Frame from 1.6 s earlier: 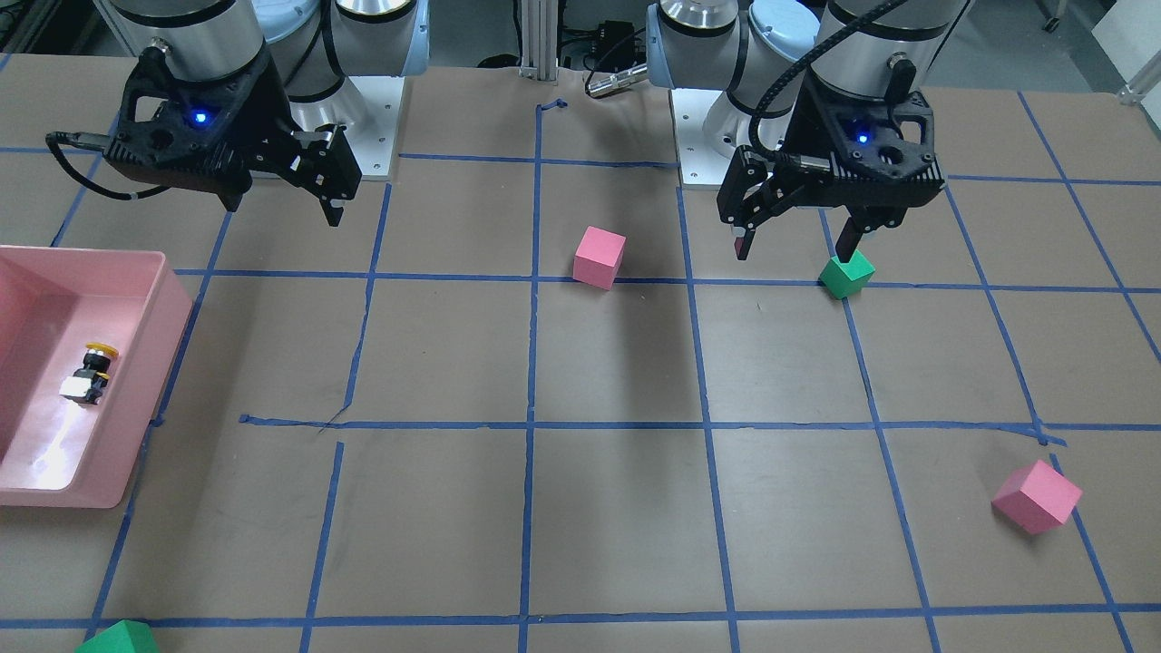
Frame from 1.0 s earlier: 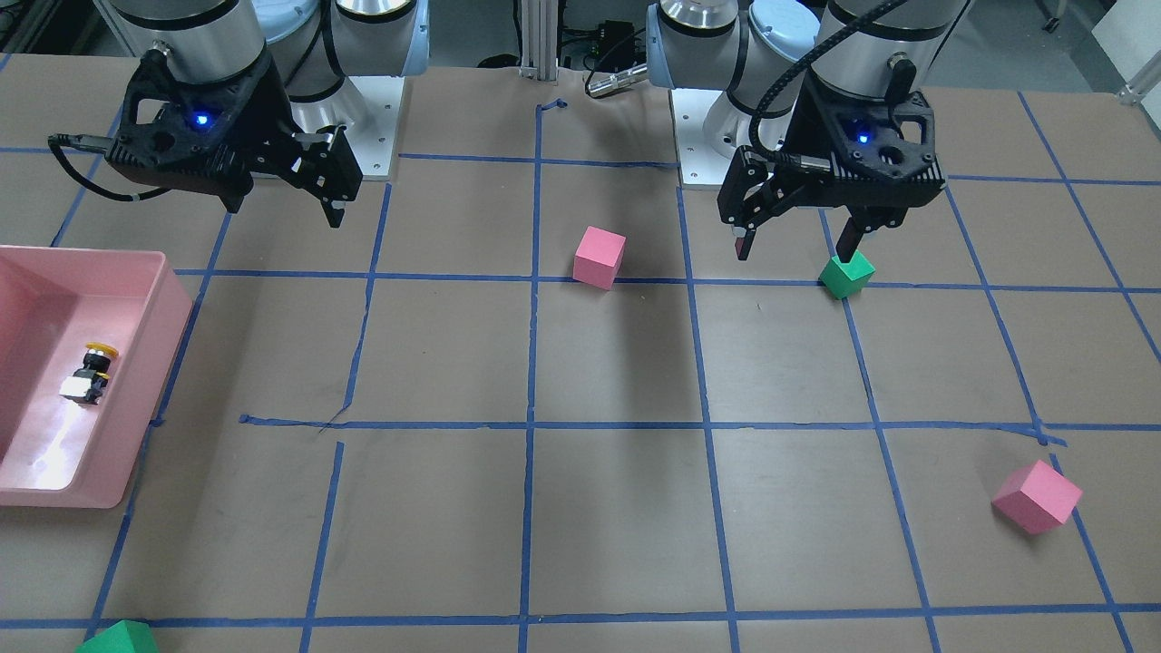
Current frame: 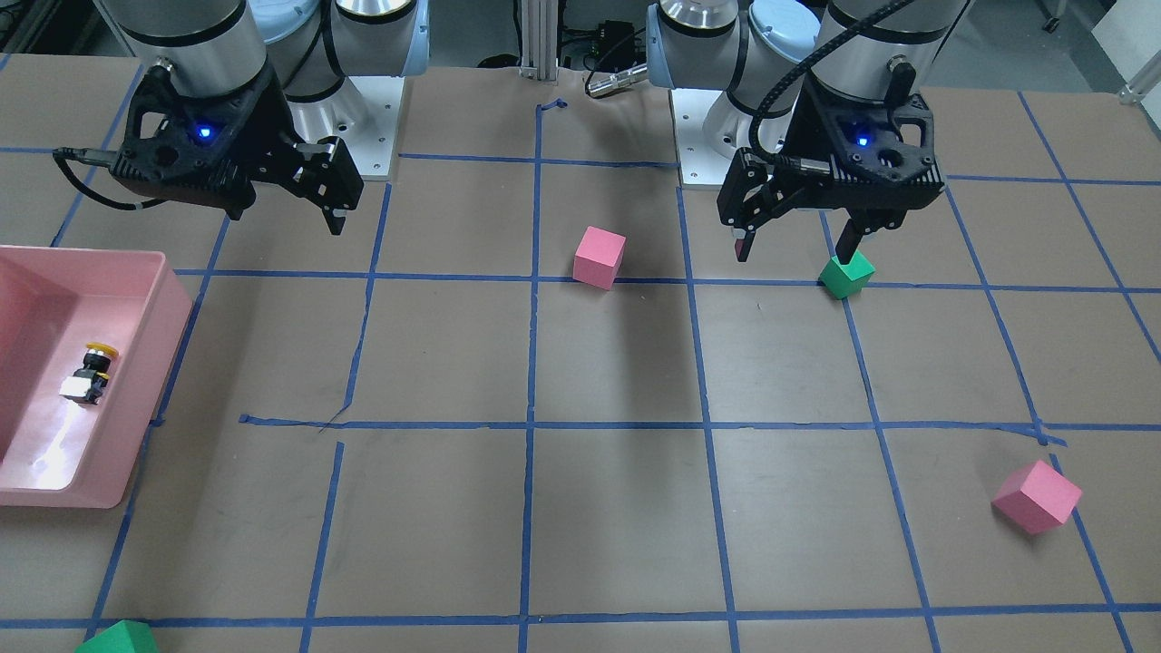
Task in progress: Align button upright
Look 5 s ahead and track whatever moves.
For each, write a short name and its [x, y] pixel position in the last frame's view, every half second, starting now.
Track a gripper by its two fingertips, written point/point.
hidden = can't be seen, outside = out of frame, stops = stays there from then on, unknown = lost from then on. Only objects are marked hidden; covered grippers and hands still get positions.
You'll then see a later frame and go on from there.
yellow-capped black push button: [89, 372] [89, 372] [89, 372] [89, 372] [89, 372] [89, 372] [89, 372] [89, 372] [87, 372] [64, 367] [100, 374]
robot's right gripper: [336, 227]/[245, 214] [328, 245]/[237, 231] [225, 274]/[132, 256] [110, 317]/[26, 301] [78, 364]/outside [84, 382]/[12, 374] [97, 388]/[30, 381] [102, 388]/[36, 380] [103, 389]/[44, 383] [83, 390]/[54, 387] [42, 373]/[9, 368]

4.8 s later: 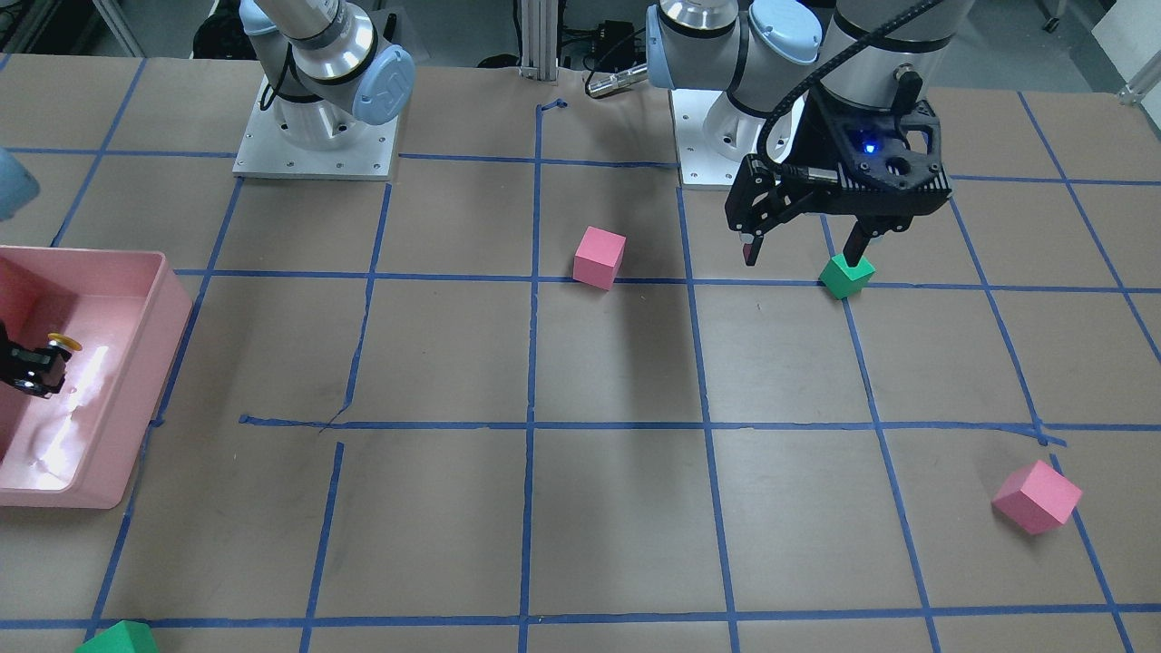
yellow-capped black push button: [49, 365] [161, 385] [272, 406] [354, 421] hidden hidden hidden hidden hidden hidden [548, 484]
robot's left gripper: [844, 260]/[752, 261] [843, 260]/[751, 261] [843, 260]/[751, 261] [843, 261]/[752, 262] [843, 262]/[751, 262] [842, 262]/[751, 262] [842, 262]/[750, 262] [846, 262]/[754, 263] [861, 259]/[767, 260] [834, 252]/[740, 253] [787, 249]/[699, 253]
robot's right gripper: [59, 385]/[29, 381] [19, 362]/outside [157, 387]/[123, 380] [407, 465]/[375, 462] [531, 480]/[500, 483] [554, 482]/[524, 486] [558, 490]/[528, 494] [575, 485]/[514, 495] [528, 436]/[452, 448] [407, 349]/[320, 355] [351, 255]/[260, 259]

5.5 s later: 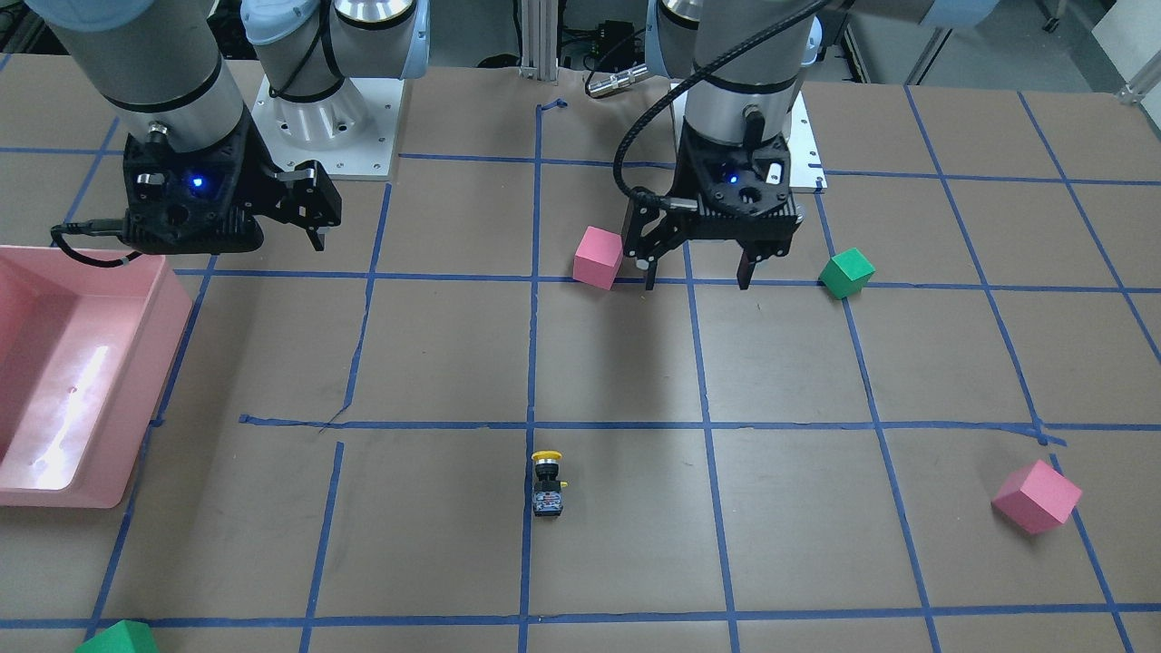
yellow-capped black push button: [548, 484] [548, 484] [548, 484] [548, 484] [548, 484] [548, 484] [548, 484] [549, 483] [548, 478] [547, 458] [545, 436]
robot's left gripper: [739, 282]/[654, 284] [688, 346]/[609, 346] [641, 397]/[570, 394] [617, 437]/[549, 433] [602, 464]/[536, 459] [579, 480]/[515, 472] [581, 478]/[524, 471] [570, 479]/[535, 474] [563, 476]/[537, 473] [564, 458]/[536, 457] [560, 420]/[532, 422]

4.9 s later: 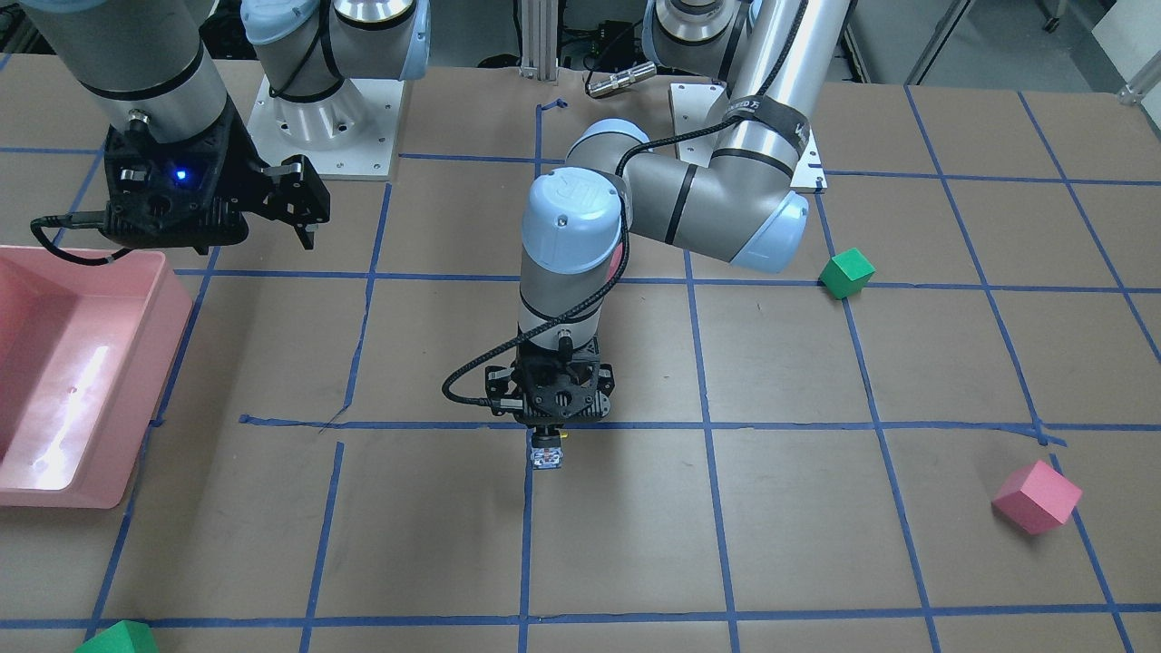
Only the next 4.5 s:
yellow-capped black push button: [546, 439] [541, 424] [537, 410] [534, 399] stops
robot's left gripper: [560, 426]/[532, 428] [550, 397]/[524, 403] [542, 389]/[519, 399] [541, 387]/[519, 397] [556, 379]/[508, 401] [576, 376]/[516, 401] [645, 337]/[575, 352] [752, 275]/[669, 271] [797, 294]/[706, 280] [811, 294]/[717, 281]

